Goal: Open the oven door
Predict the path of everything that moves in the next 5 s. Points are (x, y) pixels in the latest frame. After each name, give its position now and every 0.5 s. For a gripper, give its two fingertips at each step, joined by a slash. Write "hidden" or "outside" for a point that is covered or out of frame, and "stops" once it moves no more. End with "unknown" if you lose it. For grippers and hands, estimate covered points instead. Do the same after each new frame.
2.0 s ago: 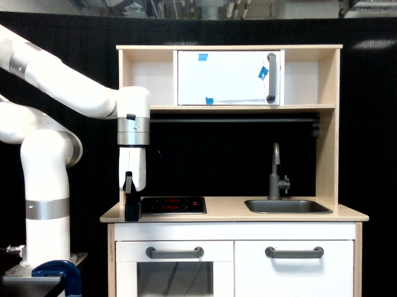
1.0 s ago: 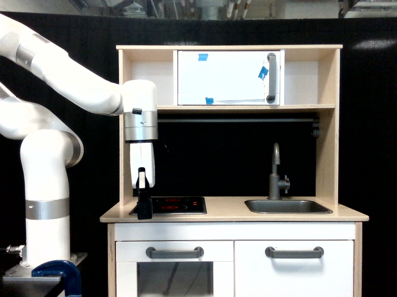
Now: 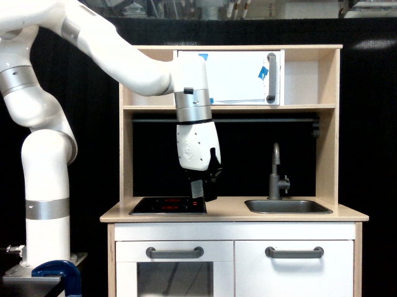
gripper: (192, 191)/(215, 196) (223, 176)/(256, 180) (243, 163)/(278, 166) (245, 148)/(280, 151) (248, 140)/(282, 142) (251, 134)/(285, 137) (254, 120)/(288, 122) (257, 101)/(289, 102) (258, 91)/(289, 92) (260, 85)/(289, 87) (260, 83)/(289, 84)

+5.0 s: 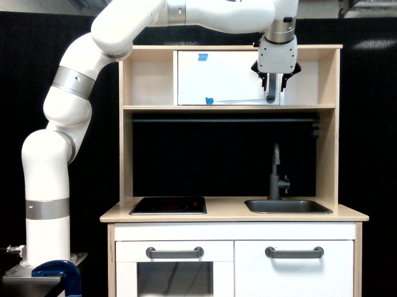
white oven door with gray handle: (229, 78) (229, 78) (229, 78) (229, 78) (228, 78) (228, 78) (228, 77) (226, 75) (224, 71) (221, 70) (219, 69)
gripper: (260, 83)/(289, 84) (260, 80)/(289, 81) (258, 79)/(287, 80) (268, 81)/(275, 82) (271, 82)/(271, 82) (272, 82)/(272, 82) (269, 80)/(269, 80) (265, 77)/(265, 77) (255, 72)/(255, 72) (246, 68)/(246, 68) (243, 67)/(243, 67)

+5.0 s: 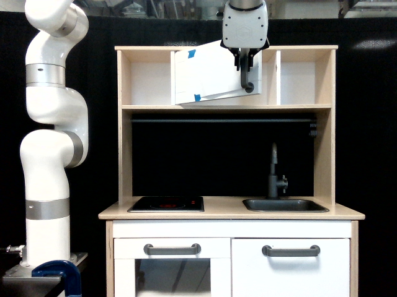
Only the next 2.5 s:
gripper: (243, 67)/(243, 67) (229, 62)/(254, 64) (226, 62)/(259, 63) (225, 61)/(258, 63) (216, 66)/(251, 68) (206, 86)/(242, 88)

